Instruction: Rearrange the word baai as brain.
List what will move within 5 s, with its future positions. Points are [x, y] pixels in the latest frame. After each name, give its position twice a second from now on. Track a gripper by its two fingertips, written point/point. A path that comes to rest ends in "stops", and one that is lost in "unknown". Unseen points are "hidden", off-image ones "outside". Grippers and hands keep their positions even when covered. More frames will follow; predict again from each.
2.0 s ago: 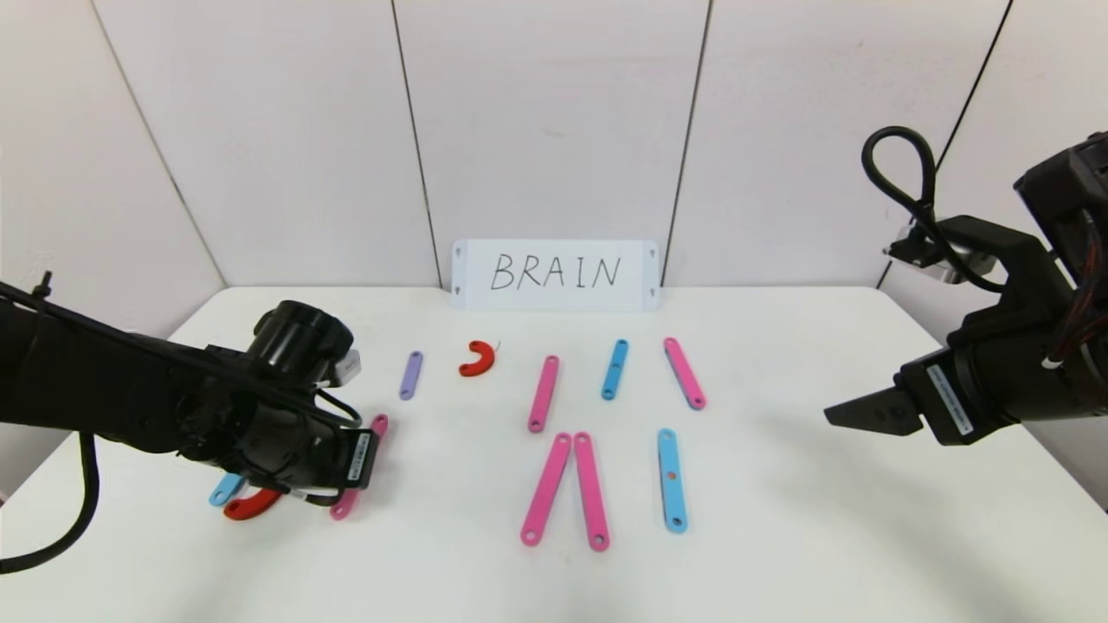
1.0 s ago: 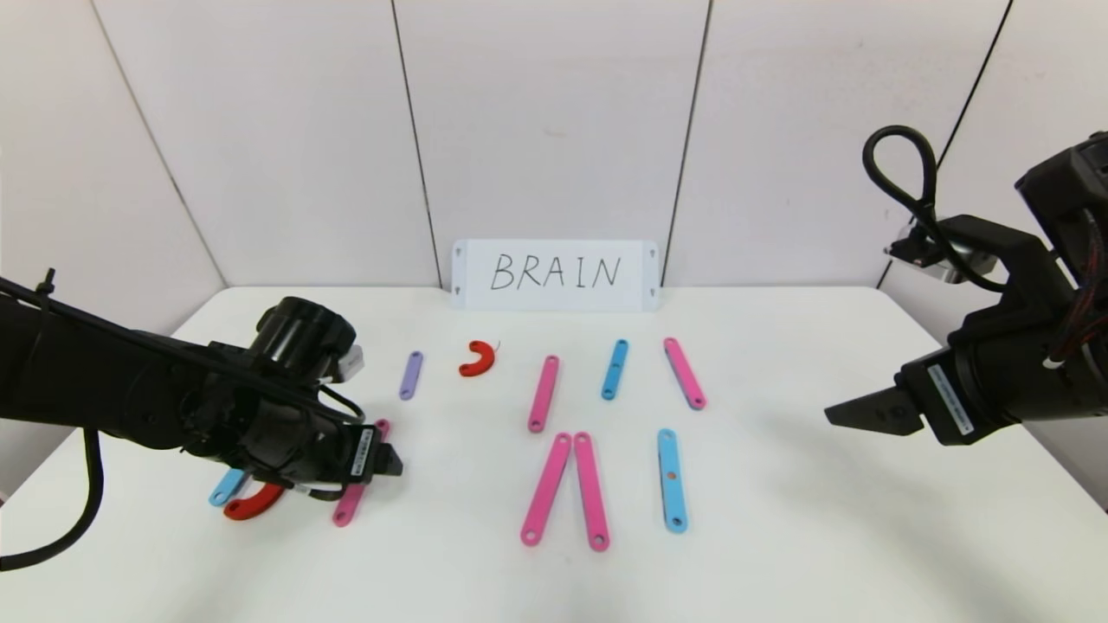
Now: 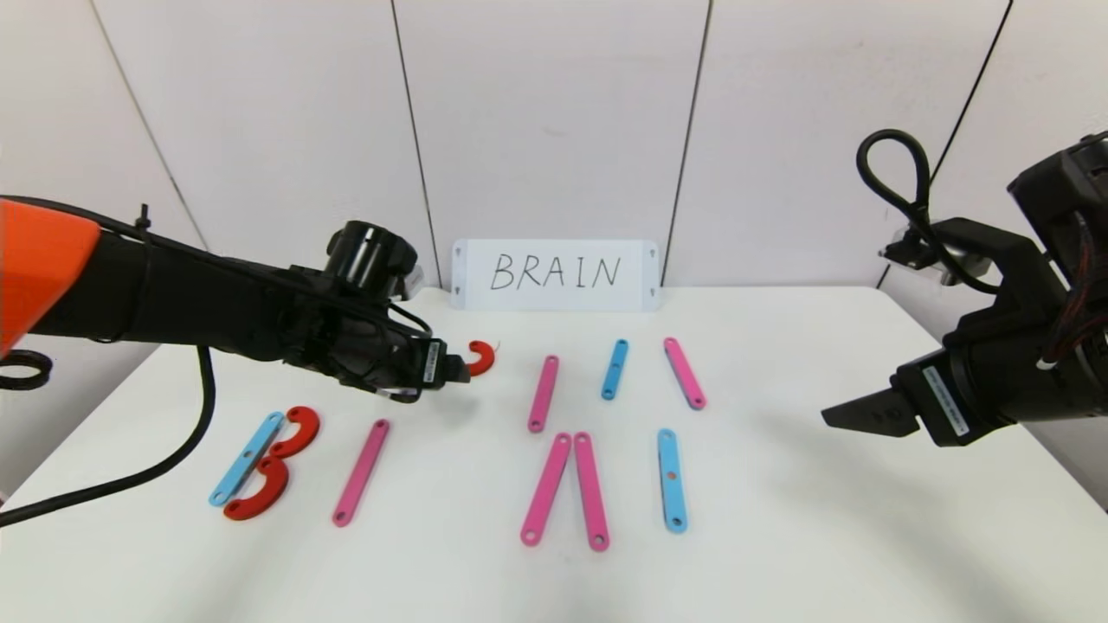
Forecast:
robot's left gripper: [390, 374]/[461, 377] [413, 360]/[480, 363] [430, 353]/[492, 360] [437, 355]/[497, 361] [440, 351]/[500, 359] [443, 352]/[503, 361] [445, 353]/[504, 362] [446, 356]/[504, 364] [462, 362]/[488, 366] [471, 363]/[480, 364] [464, 362]/[473, 364]
robot's right gripper: [838, 409]/[924, 373] [836, 411]/[922, 374] [833, 413]/[917, 377] [831, 414]/[915, 378] [830, 416]/[915, 379] [821, 411]/[906, 375] [820, 413]/[904, 376] [819, 414]/[903, 376] stops

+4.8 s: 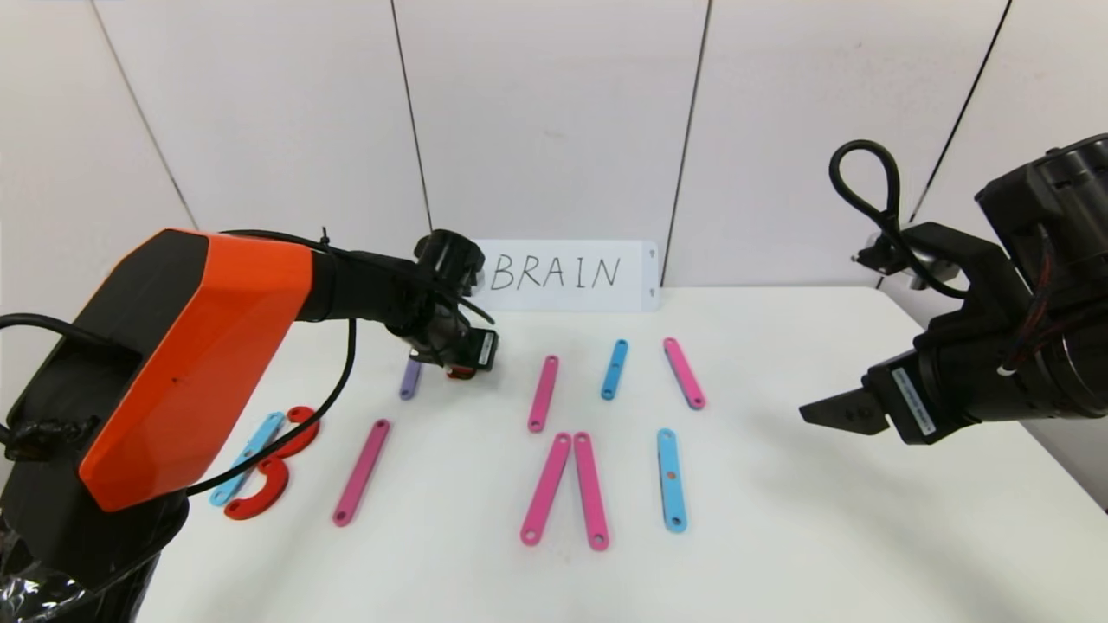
red curved piece: [464, 362] [449, 362] [417, 387] [385, 430] [387, 444] [396, 449] stops
robot's left gripper: [468, 364]/[477, 365] [454, 357]/[463, 358] [425, 377]/[436, 378] [387, 431]/[400, 432] [390, 441]/[403, 442] [403, 443]/[415, 444] stops
robot's right gripper: [815, 406]/[900, 369] [809, 416]/[892, 376] [808, 420]/[891, 377] [807, 425]/[891, 379] [806, 428]/[890, 381] stops

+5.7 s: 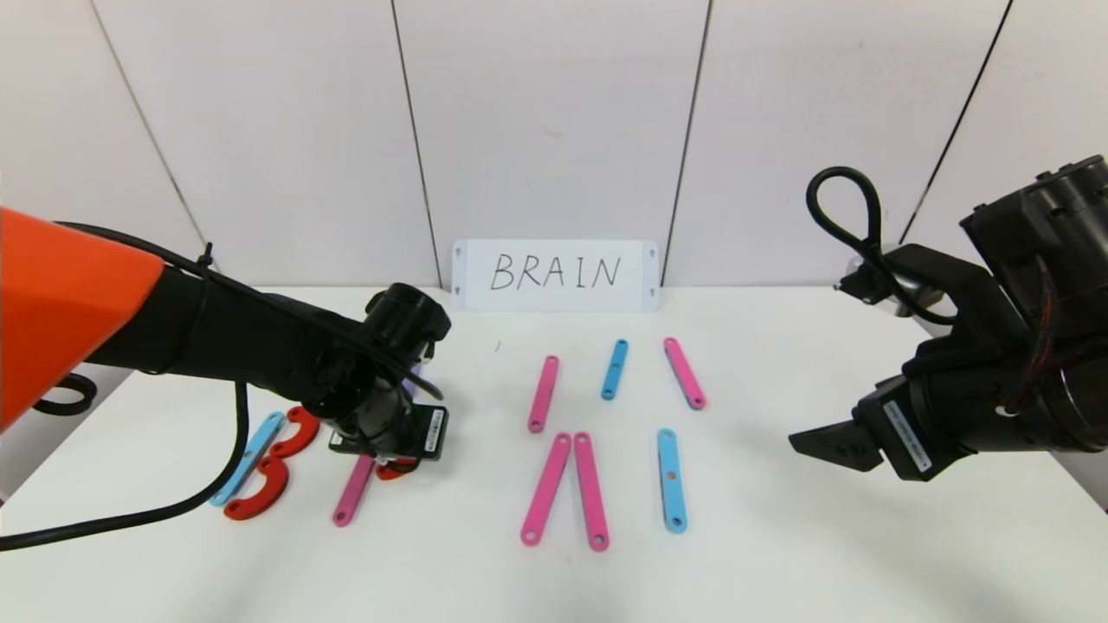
robot's left gripper: [402, 445]/[419, 447] [384, 436]/[449, 442] [389, 409]/[467, 417] [394, 354]/[467, 355] [390, 355]/[458, 354] [389, 365]/[457, 364] [379, 366]/[448, 362] [377, 371]/[446, 367] [375, 373]/[443, 369] [389, 373]/[433, 370] [409, 377]/[419, 377]

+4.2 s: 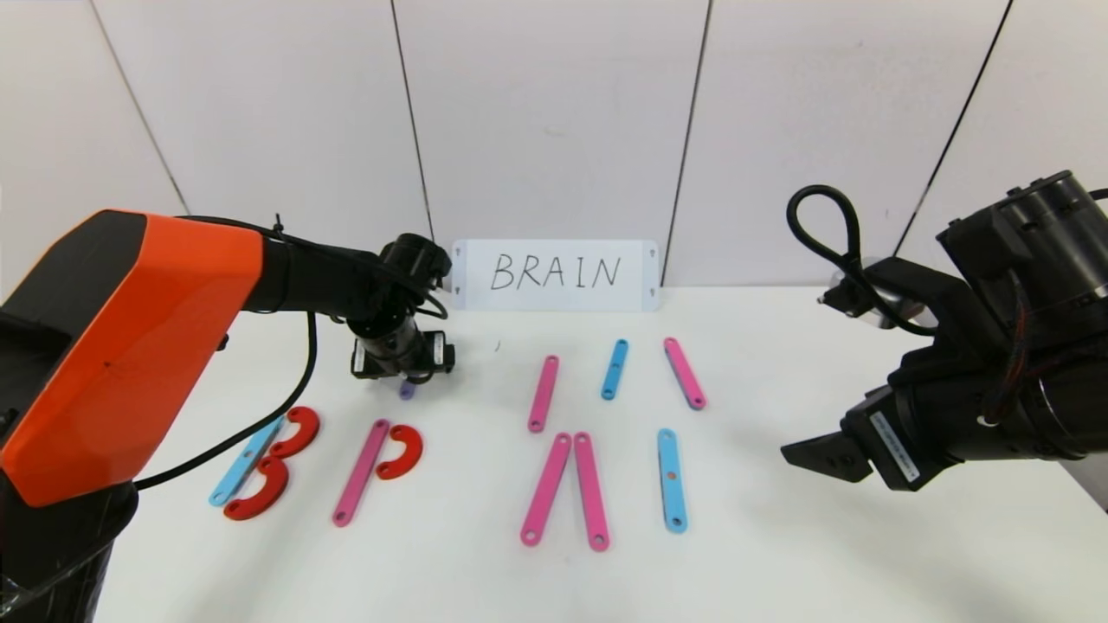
short purple strip: [410, 376] [410, 377] [409, 379] [403, 388] [385, 411] [355, 499] [373, 516] [387, 516] stops
robot's left gripper: [377, 373]/[442, 369] [400, 374]/[423, 372] [410, 378]/[419, 377] [401, 375]/[411, 374] [378, 391]/[391, 387] [348, 483]/[363, 477] [362, 504]/[376, 498] [380, 509]/[392, 502] stops

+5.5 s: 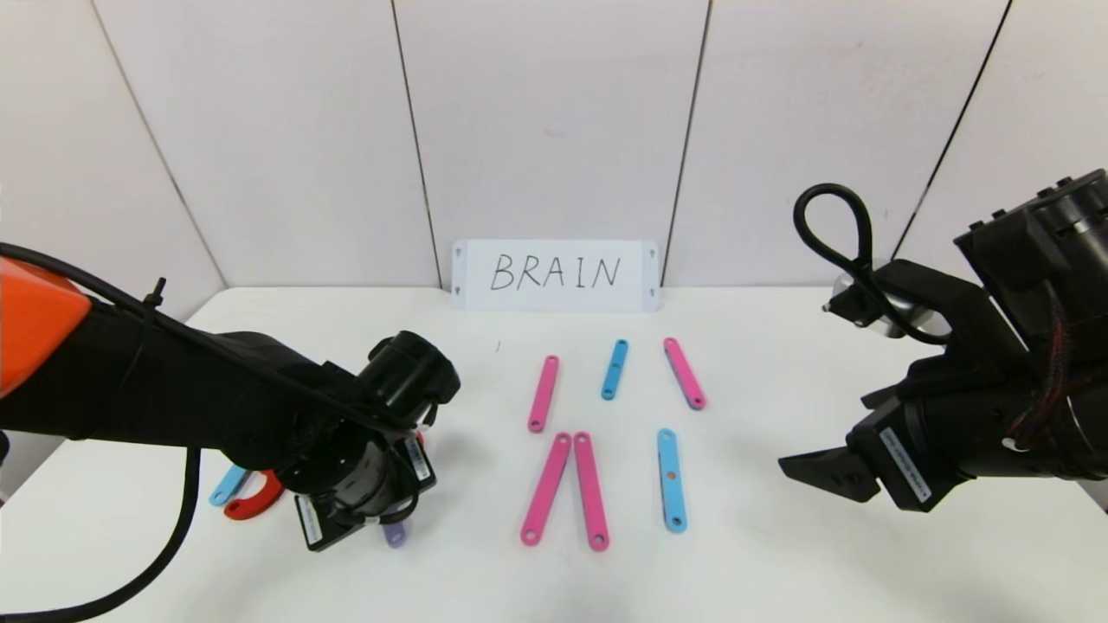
robot's left gripper: [378, 503]/[391, 497] [379, 503]/[391, 497] [379, 504]/[392, 497] [362, 513]/[410, 489] [344, 506]/[435, 465] [351, 402]/[449, 384] [309, 361]/[410, 350] [239, 323]/[338, 310] [189, 304]/[286, 289] stops
robot's right gripper: [795, 457]/[874, 400] [795, 457]/[874, 400] [795, 457]/[874, 400] [795, 457]/[874, 400] [796, 455]/[876, 398] [802, 412]/[888, 364] [765, 355]/[851, 321] [648, 269]/[724, 252] [560, 311]/[631, 291] [548, 347]/[617, 326] [513, 375]/[584, 349]

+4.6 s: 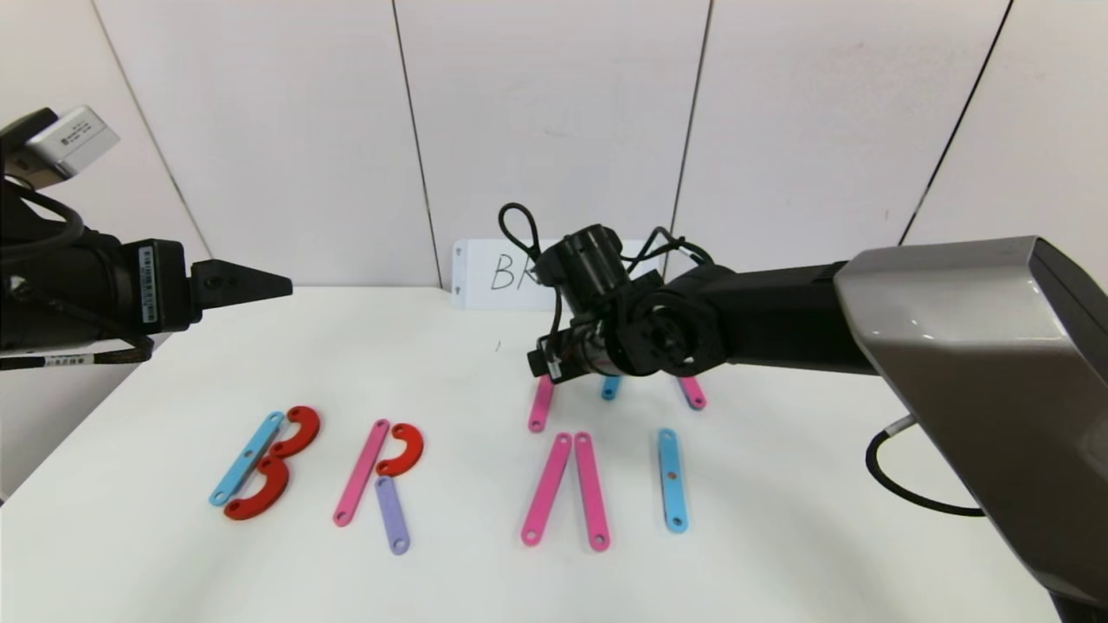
pink strip: [544, 393] [544, 393] [544, 393] [544, 393] [544, 393] [544, 393] [546, 392] [563, 381] [622, 316] [725, 318] [789, 400]
robot's right gripper: [544, 354]/[613, 332] [508, 377]/[579, 352] [509, 381]/[580, 364] [518, 387]/[586, 371] [519, 390]/[586, 374] [520, 392]/[585, 377] [543, 388]/[564, 383] [559, 374]/[569, 372] [623, 300]/[634, 299] [728, 311]/[742, 309] [784, 405]/[799, 405]

